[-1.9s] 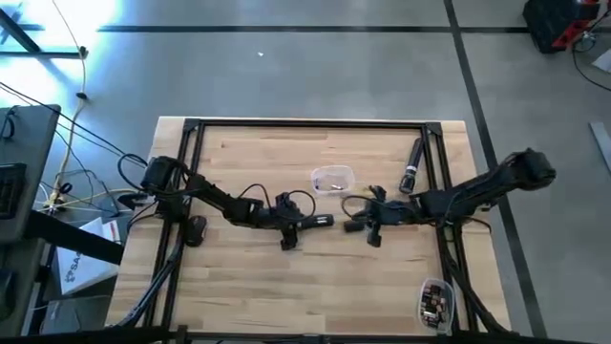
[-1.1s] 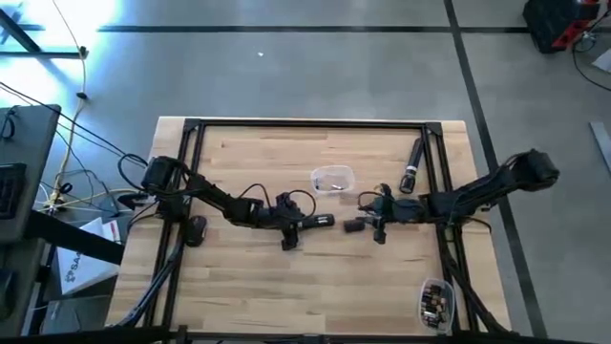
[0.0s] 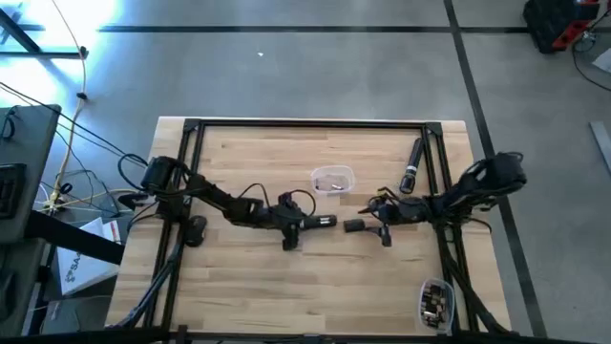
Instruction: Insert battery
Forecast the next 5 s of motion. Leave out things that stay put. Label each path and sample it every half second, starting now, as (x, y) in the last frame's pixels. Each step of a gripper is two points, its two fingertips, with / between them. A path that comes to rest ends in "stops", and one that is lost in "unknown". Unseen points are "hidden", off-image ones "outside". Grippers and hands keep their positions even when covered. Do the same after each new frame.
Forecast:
black battery cover: (354, 226) (354, 226) (354, 226) (354, 226) (353, 226) (343, 224) (330, 224) (323, 225) stops
right gripper: (362, 229)/(357, 212) (353, 233)/(351, 218) (351, 233)/(350, 218) (349, 233)/(348, 219) (347, 232)/(347, 220) (337, 231)/(336, 218) (324, 231)/(323, 218) (317, 231)/(316, 219) (316, 231)/(315, 220) (320, 232)/(319, 217) (334, 230)/(331, 209)

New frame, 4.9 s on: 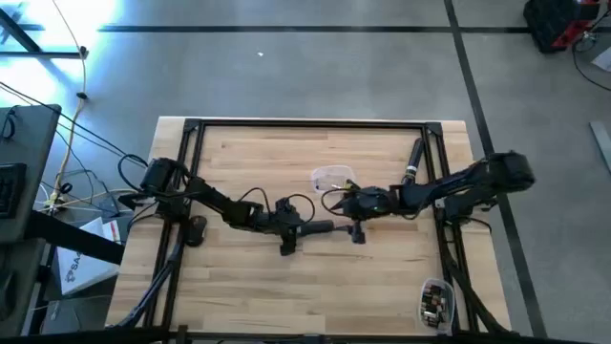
left gripper: (310, 234)/(308, 223) (310, 234)/(308, 223) (309, 234)/(308, 223) (312, 233)/(311, 221) (312, 233)/(311, 221) (305, 236)/(312, 217) (294, 231)/(305, 211) (276, 242)/(281, 218) (258, 252)/(256, 224) (230, 247)/(222, 224) (207, 241)/(196, 222)
right gripper: (333, 229)/(330, 208) (335, 231)/(333, 211) (332, 235)/(329, 215) (331, 236)/(328, 217) (326, 233)/(325, 219) (323, 231)/(323, 221) (319, 229)/(321, 220) (316, 234)/(318, 224) (313, 239)/(315, 227) (316, 240)/(318, 228) (321, 241)/(322, 228)

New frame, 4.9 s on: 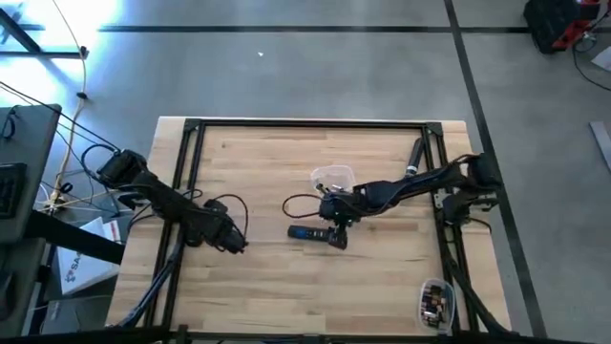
black computer mouse: (196, 230) hidden hidden hidden hidden hidden hidden hidden (279, 232) (311, 245) (329, 258)
left gripper: (206, 241)/(194, 222) (210, 241)/(202, 221) (212, 241)/(208, 221) (210, 238)/(206, 219) (213, 234)/(210, 215) (219, 232)/(217, 213) (230, 235)/(229, 215) (252, 238)/(252, 218) (279, 243)/(280, 222) (314, 257)/(314, 234) (331, 271)/(331, 247)
right gripper: (321, 241)/(322, 228) (321, 241)/(322, 228) (322, 241)/(323, 228) (320, 241)/(321, 227) (318, 241)/(318, 225) (318, 241)/(318, 224) (321, 240)/(322, 223) (339, 237)/(340, 219) (370, 252)/(368, 231) (412, 289)/(407, 267) (429, 309)/(428, 291)

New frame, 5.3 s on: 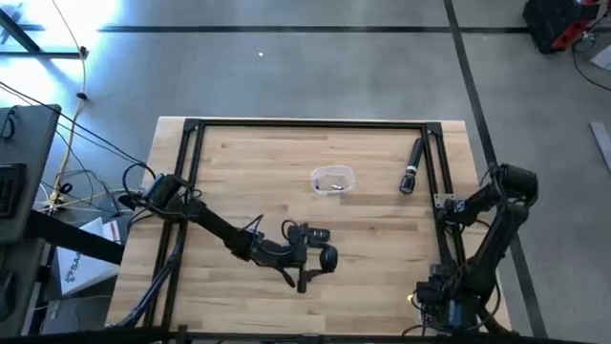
black computer mouse: (328, 259) (330, 252) (330, 250) (330, 250) (324, 244) (314, 234) (306, 226) (306, 226) (305, 226) (299, 220) (291, 213)
clear tub full of batteries: (435, 305) (435, 302) (435, 301) (434, 298) (432, 292) (428, 283) (426, 276) (425, 274) (422, 270) stops
left gripper: (330, 271)/(330, 247) (333, 263)/(331, 240) (333, 262)/(331, 239) (333, 262)/(331, 239) (327, 256)/(326, 233) (317, 246)/(317, 224) (308, 238)/(309, 216) (308, 239)/(309, 217) (307, 238)/(309, 216) (299, 232)/(303, 210) (290, 224)/(296, 203)
right gripper: (431, 311)/(430, 295) (431, 306)/(430, 292) (432, 303)/(431, 291) (430, 300)/(429, 290) (426, 293)/(426, 285) (422, 285)/(423, 277) (419, 278)/(420, 270) (418, 276)/(419, 269) (417, 271)/(418, 265) (393, 255)/(394, 250) (365, 238)/(366, 233)

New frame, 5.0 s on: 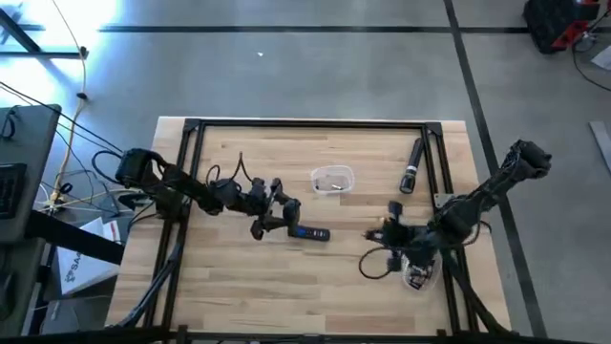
black computer mouse: (291, 213) (289, 220) (288, 232) (281, 249) (278, 255) (280, 255) (273, 252) (274, 246) (275, 240) stops
small battery: (366, 236) (331, 228) (307, 240) (293, 251) (285, 256) (281, 252) (278, 250) hidden hidden hidden hidden
left gripper: (290, 224)/(296, 203) (286, 230)/(295, 210) (285, 242)/(293, 223) (278, 259)/(286, 241) (275, 265)/(283, 246) (277, 265)/(284, 246) (273, 263)/(278, 244) (274, 256)/(277, 237) (275, 250)/(276, 231) stops
right gripper: (365, 238)/(366, 233) (331, 231)/(330, 225) (307, 243)/(307, 238) (293, 254)/(293, 248) (285, 259)/(284, 253) (281, 255)/(280, 249) (278, 253)/(277, 247) (278, 248)/(278, 242) (279, 243)/(279, 237) stops

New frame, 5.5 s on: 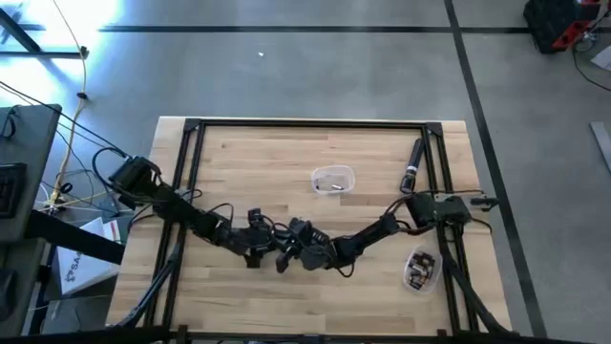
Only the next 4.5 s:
right gripper: (277, 241)/(279, 235) (277, 241)/(279, 235) (277, 241)/(280, 235) (278, 242)/(281, 235) (277, 243)/(280, 236) (277, 243)/(280, 236) (275, 242)/(278, 236) (274, 239)/(276, 234) (274, 232)/(275, 226) (274, 227)/(274, 222)

